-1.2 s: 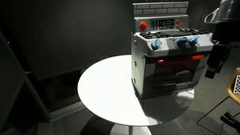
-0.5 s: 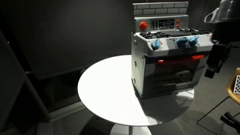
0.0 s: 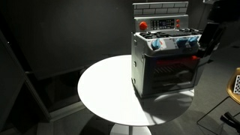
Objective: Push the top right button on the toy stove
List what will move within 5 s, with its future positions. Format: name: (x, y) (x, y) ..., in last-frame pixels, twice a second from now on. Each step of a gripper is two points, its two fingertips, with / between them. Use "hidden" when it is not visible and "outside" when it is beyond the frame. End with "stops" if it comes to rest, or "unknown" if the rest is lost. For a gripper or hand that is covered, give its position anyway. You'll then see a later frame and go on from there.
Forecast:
black robot gripper: (200, 57)/(207, 55) (193, 42)/(202, 39) (186, 27)/(197, 23) (182, 19)/(194, 14) (180, 18)/(193, 14) (178, 19)/(192, 14) (178, 20)/(192, 15) (178, 20)/(193, 16) (179, 20)/(194, 16) (180, 21)/(194, 16) (182, 21)/(196, 16)

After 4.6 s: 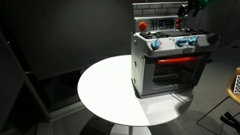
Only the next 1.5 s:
black robot gripper: (180, 21)/(194, 16) (182, 21)/(197, 16) (193, 18)/(209, 15) (200, 17)/(217, 14)

